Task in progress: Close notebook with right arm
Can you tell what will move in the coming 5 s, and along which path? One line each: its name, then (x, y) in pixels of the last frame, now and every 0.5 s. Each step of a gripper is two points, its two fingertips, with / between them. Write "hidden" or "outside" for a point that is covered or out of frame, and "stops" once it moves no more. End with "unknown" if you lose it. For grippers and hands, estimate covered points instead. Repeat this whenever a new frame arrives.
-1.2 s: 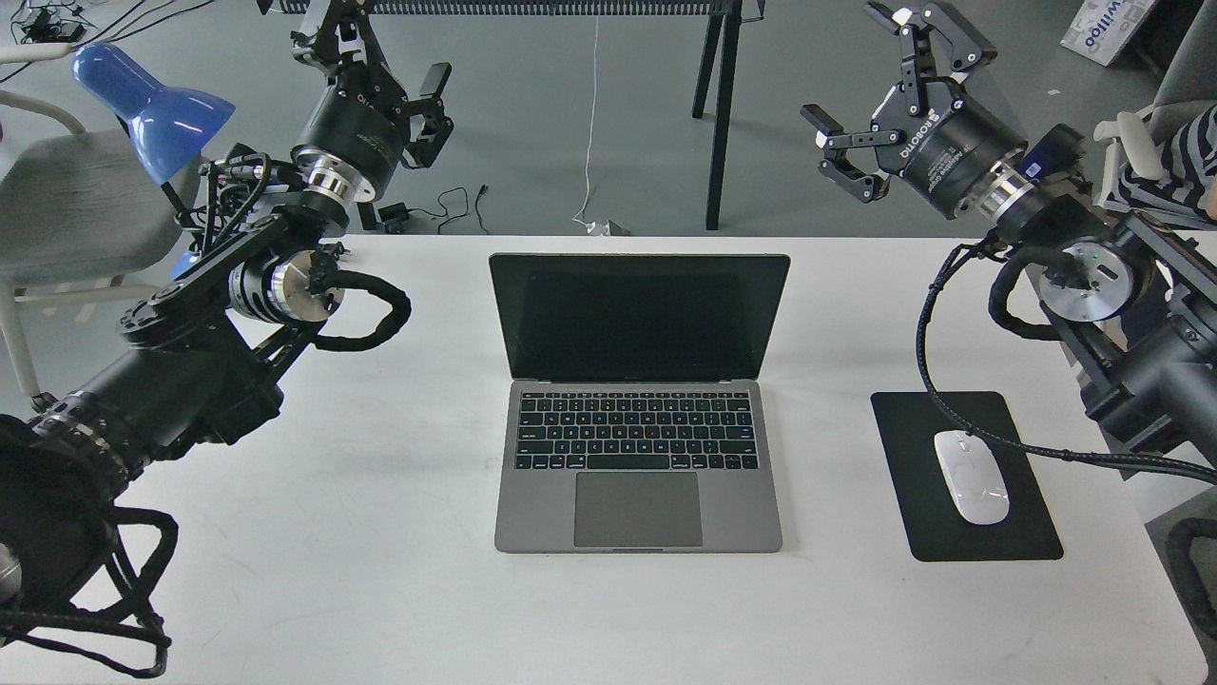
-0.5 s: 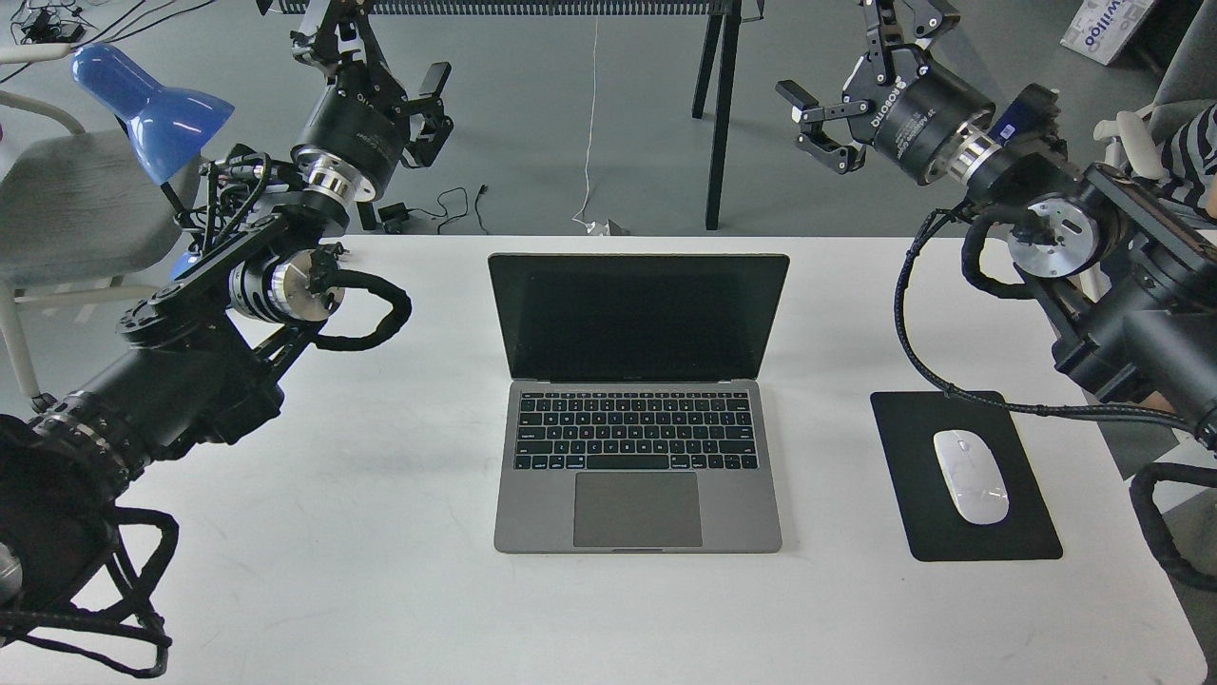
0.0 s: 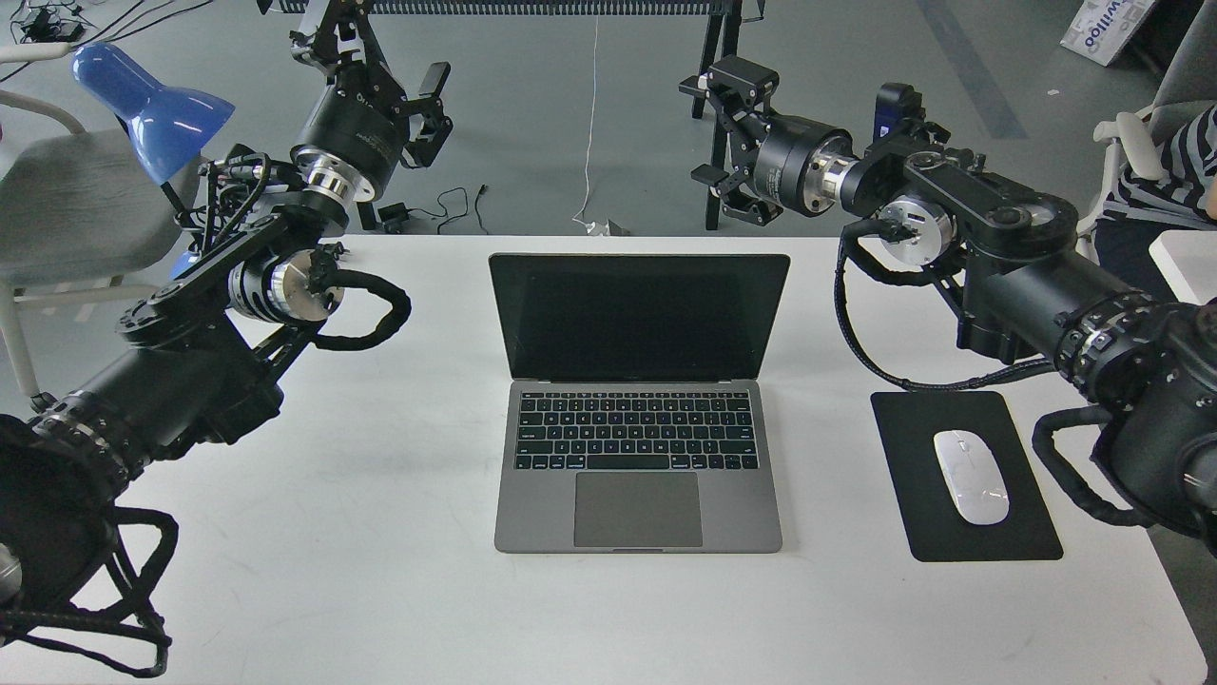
gray laptop: (639, 403) (639, 420) (639, 443) (639, 466) stops
robot's right gripper: (688, 81)/(697, 163) (656, 153)/(684, 220) (620, 216)/(657, 278) (629, 301)/(674, 355) (620, 404)/(670, 447) (635, 482)/(688, 517) (640, 496)/(692, 532) (689, 142)/(703, 216) outside/(827, 61) (926, 23)/(854, 111) (916, 25)/(845, 113)

